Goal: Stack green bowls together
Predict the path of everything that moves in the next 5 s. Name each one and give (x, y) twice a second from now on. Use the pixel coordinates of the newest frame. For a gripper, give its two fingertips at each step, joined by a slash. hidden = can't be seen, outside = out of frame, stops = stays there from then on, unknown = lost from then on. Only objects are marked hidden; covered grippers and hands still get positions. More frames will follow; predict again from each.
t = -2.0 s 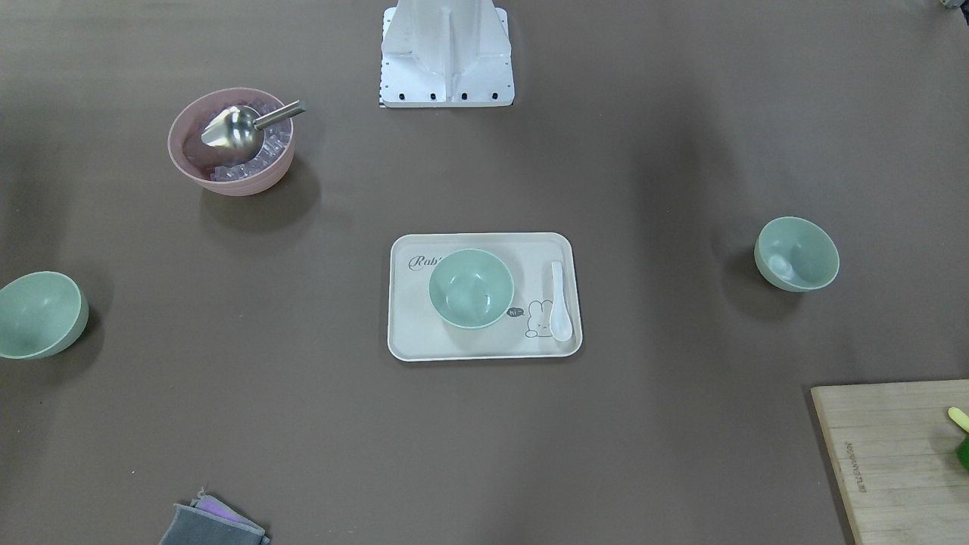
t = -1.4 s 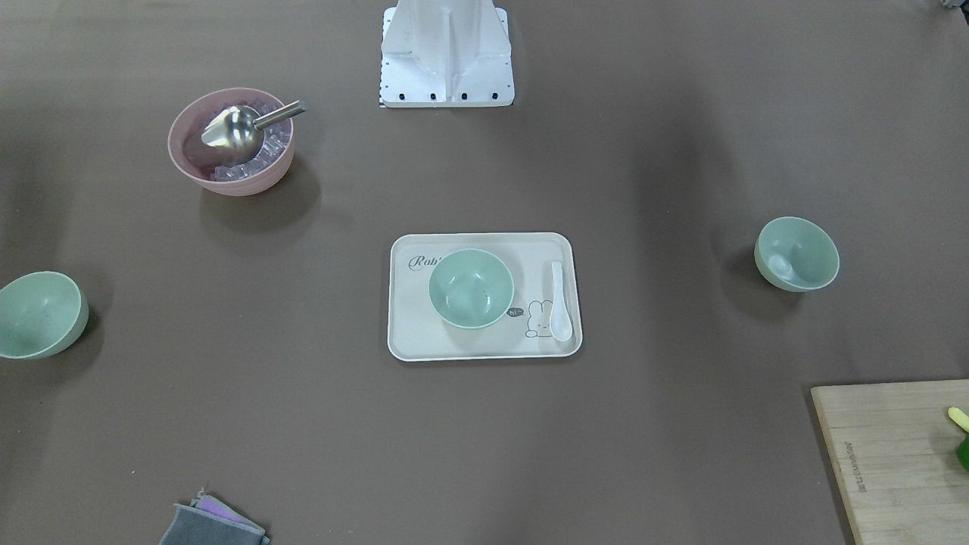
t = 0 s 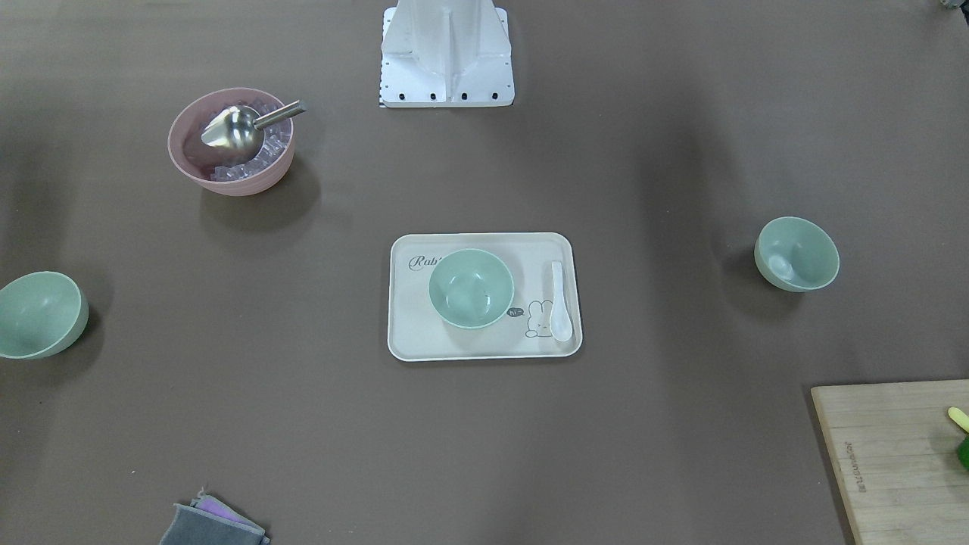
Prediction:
green bowl: (39, 315) (39, 315) (39, 315) (44, 317) (65, 328) (86, 339) (118, 345) (232, 315) (346, 285) (408, 275) (434, 278)
green bowl: (796, 254) (796, 254) (796, 254) (796, 254) (796, 254) (796, 254) (796, 254) (796, 254) (796, 254) (772, 253) (731, 250)
robot's left gripper: outside outside outside/(967, 190) outside/(953, 194) outside/(953, 195) outside/(936, 203) (916, 234)/(865, 230) (874, 251)/(831, 248) (841, 267)/(806, 264) (794, 266)/(790, 266) (783, 257)/(781, 256)
robot's right gripper: outside outside outside outside outside outside (40, 376)/(36, 377) (181, 338)/(178, 339) (296, 302)/(294, 302) (379, 273)/(376, 274) (418, 273)/(415, 273)

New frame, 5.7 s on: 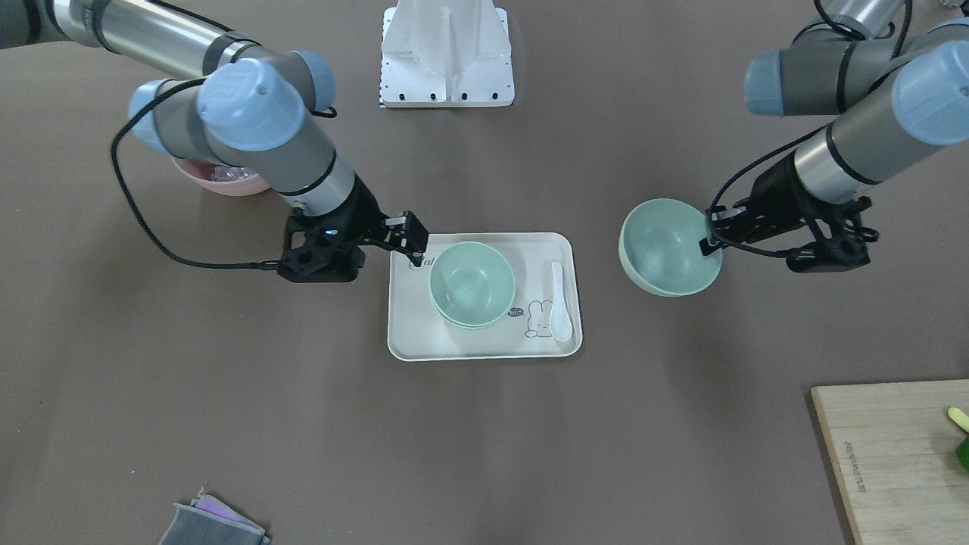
green bowl: (671, 247) (567, 251) (468, 256) (470, 263) (472, 271) (474, 278) stops
robot's left gripper: (707, 254)/(704, 254) (576, 255)/(573, 255) (503, 268)/(500, 268) (527, 290)/(488, 289) (642, 274)/(587, 270) (851, 256)/(790, 241) outside/(943, 203) outside outside stops
robot's right gripper: (409, 269)/(358, 272) (210, 291)/(150, 298) (4, 302)/outside outside outside outside outside outside outside outside outside

